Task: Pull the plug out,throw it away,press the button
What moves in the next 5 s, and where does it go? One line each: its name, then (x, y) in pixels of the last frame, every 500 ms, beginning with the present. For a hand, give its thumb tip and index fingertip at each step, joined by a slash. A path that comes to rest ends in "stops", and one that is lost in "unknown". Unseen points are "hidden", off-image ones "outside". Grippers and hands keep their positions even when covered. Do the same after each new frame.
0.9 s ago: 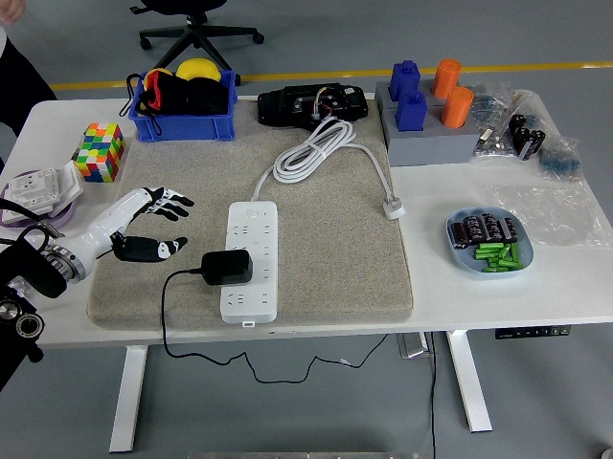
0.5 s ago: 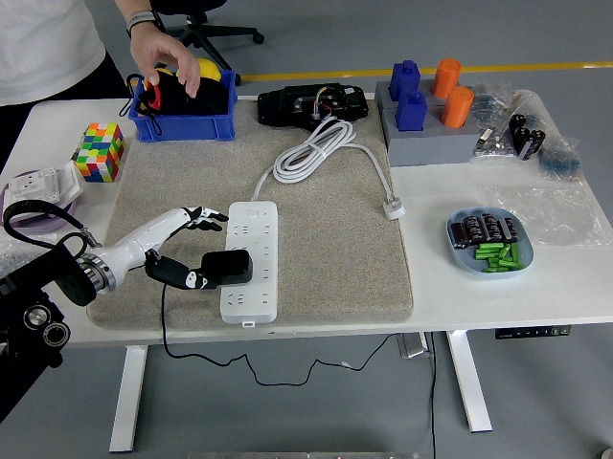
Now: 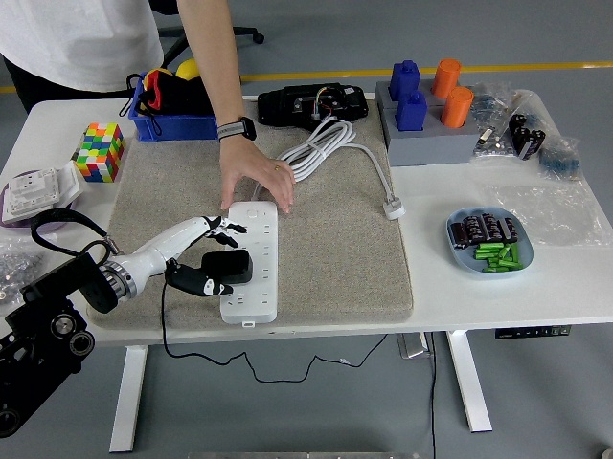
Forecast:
black power adapter plug: (227, 267) (228, 269) (232, 260) (210, 235) (185, 230) (185, 235) stops
white and black robot hand: (232, 290)/(245, 230) (236, 283)/(250, 246) (236, 270)/(248, 236) (214, 241)/(223, 208) (192, 233)/(197, 205) (197, 235)/(202, 204) (218, 225)/(220, 180) (247, 214)/(254, 190) (245, 219)/(258, 214) stops
human hand: (224, 208)/(286, 212) (226, 212)/(281, 218) (226, 210)/(281, 218) (226, 208)/(282, 218) (243, 198)/(280, 208) (250, 196)/(279, 209) stops

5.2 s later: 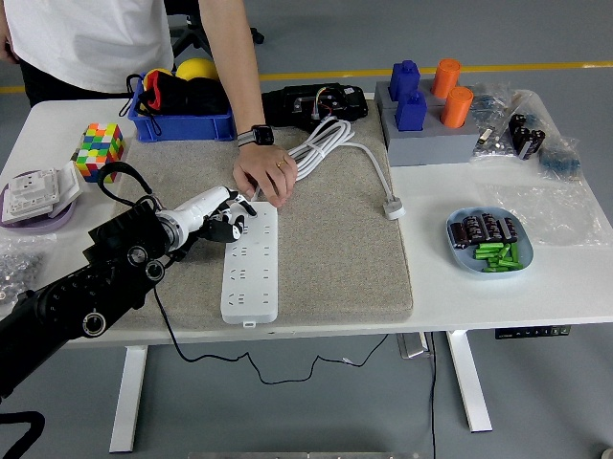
white and black robot hand: (242, 217)/(255, 214) (242, 219)/(256, 215) (243, 197)/(256, 191) (217, 175)/(227, 161) (180, 175)/(173, 148) (156, 173)/(135, 142) (140, 179)/(119, 149) (133, 176)/(110, 145) (133, 170)/(112, 140) (129, 170)/(108, 140) (128, 168)/(107, 138)
human hand: (251, 196)/(278, 206) (252, 196)/(278, 206) (252, 196)/(278, 206) (228, 172)/(259, 182) (193, 138)/(231, 144) outside outside outside outside outside outside

